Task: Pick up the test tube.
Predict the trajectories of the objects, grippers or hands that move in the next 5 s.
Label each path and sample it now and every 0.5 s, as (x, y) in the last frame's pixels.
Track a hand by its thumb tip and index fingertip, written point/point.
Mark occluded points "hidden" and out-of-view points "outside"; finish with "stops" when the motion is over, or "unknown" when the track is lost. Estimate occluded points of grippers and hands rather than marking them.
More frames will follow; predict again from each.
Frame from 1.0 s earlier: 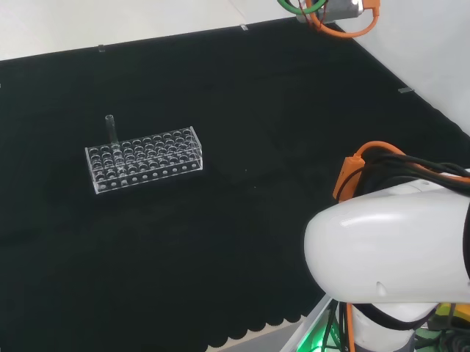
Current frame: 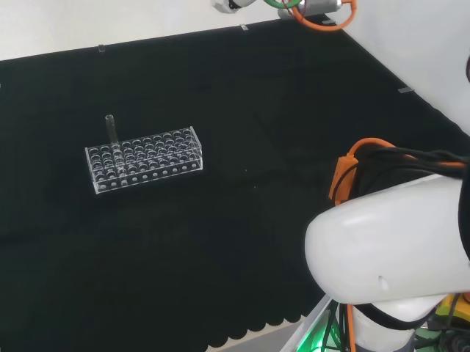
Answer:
robot hand: (220, 7)/(218, 0) (194, 17)/(191, 0) (174, 24)/(170, 0) (157, 33)/(151, 1) (140, 43)/(133, 3) (130, 56)/(121, 21) (120, 76)/(109, 45) (117, 98)/(104, 70) (122, 120)/(109, 95) (120, 126)/(110, 105) (116, 129)/(109, 111)

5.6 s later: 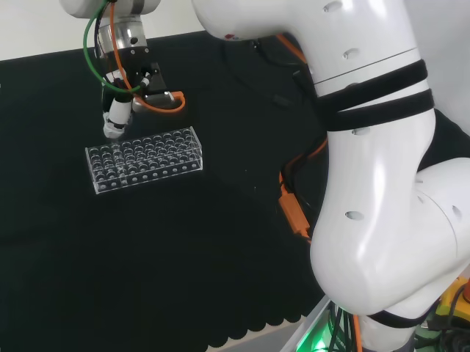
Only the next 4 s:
clear glass test tube: (117, 150) (117, 150) (117, 150) (116, 150) (115, 149) (115, 147) (115, 144) (114, 140) (111, 126)
robot hand: (112, 133)/(108, 119) (106, 131)/(102, 119) (107, 132)/(102, 120) (111, 132)/(104, 122) (110, 130)/(102, 121) (111, 128)/(101, 120) (110, 124)/(100, 116) (109, 119)/(99, 111) (108, 105)/(98, 96)

